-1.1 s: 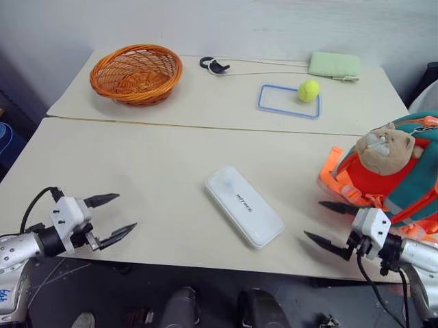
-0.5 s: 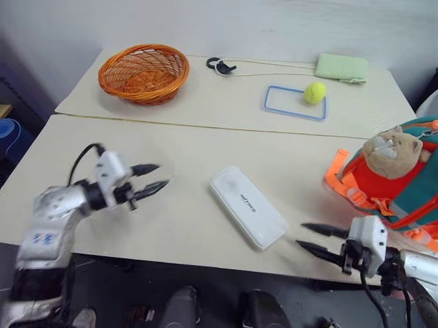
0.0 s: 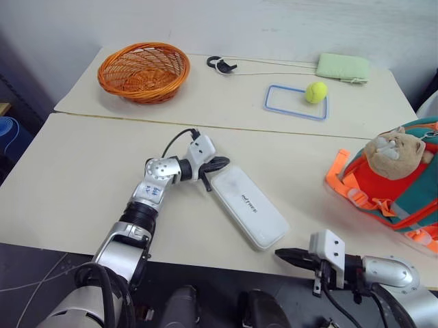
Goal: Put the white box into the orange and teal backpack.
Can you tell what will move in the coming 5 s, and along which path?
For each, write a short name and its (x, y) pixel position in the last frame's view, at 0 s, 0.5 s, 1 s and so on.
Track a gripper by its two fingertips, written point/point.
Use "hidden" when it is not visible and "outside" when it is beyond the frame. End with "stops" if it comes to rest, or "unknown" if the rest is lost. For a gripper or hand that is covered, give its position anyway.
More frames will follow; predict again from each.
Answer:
white rectangular box: (249, 207) (250, 213) (250, 217) (250, 217) (243, 215) (235, 202) (227, 189) (212, 180) (178, 151) (153, 138) (134, 126)
orange and teal backpack: (400, 178) (399, 178) (398, 177) (398, 177) (398, 177) (398, 177) (398, 177) (396, 176) (385, 168) (349, 161) (309, 159)
beige plush zipper charm: (394, 154) (392, 153) (390, 152) (390, 152) (390, 152) (390, 152) (390, 152) (383, 150) (349, 136) (289, 131) (253, 153)
left gripper: (229, 159)/(230, 162) (217, 183)/(218, 186) (204, 200)/(202, 204) (198, 203)/(192, 210) (202, 201)/(194, 211) (204, 196)/(197, 205) (207, 192)/(201, 199) (199, 188)/(194, 193) (169, 160)/(166, 166) (147, 147)/(147, 154) (129, 141)/(127, 149)
right gripper: (275, 251)/(274, 253) (285, 226)/(285, 228) (293, 212)/(293, 214) (292, 211)/(292, 214) (295, 213)/(292, 216) (335, 223)/(321, 230) (375, 233)/(349, 244) (418, 237)/(385, 246) (343, 194)/(327, 200) (270, 175)/(266, 179) (281, 200)/(277, 205)

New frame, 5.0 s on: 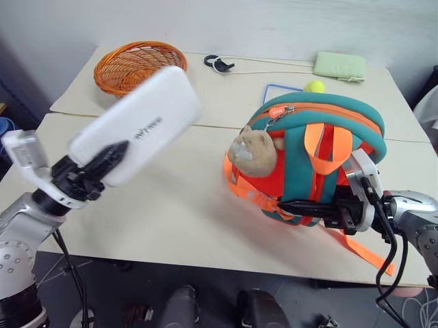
white rectangular box: (134, 126) (219, 128) (284, 124) hidden hidden hidden hidden hidden hidden hidden hidden
orange and teal backpack: (309, 159) (313, 160) (317, 159) (313, 161) (309, 159) (305, 159) (300, 155) (296, 151) (303, 153) (305, 153) (302, 150)
beige plush zipper charm: (253, 153) (257, 157) (259, 156) (253, 163) (249, 156) (253, 160) (238, 140) (206, 143) (222, 164) (220, 168) (216, 155)
left gripper: (129, 141)/(127, 149) (209, 142)/(204, 149) (270, 134)/(266, 141) (296, 130)/(293, 137) (214, 133)/(210, 170) (248, 141)/(256, 176) (229, 129)/(236, 144) (200, 135)/(207, 145) (216, 158)/(224, 168) (200, 167)/(209, 185) (141, 182)/(154, 210)
right gripper: (281, 200)/(277, 205) (285, 204)/(282, 209) (284, 206)/(281, 211) (277, 206)/(273, 211) (271, 200)/(267, 204) (270, 202)/(266, 206) (271, 196)/(267, 200) (275, 189)/(271, 194) (277, 186)/(273, 191) (301, 185)/(293, 194) (380, 180)/(357, 207)

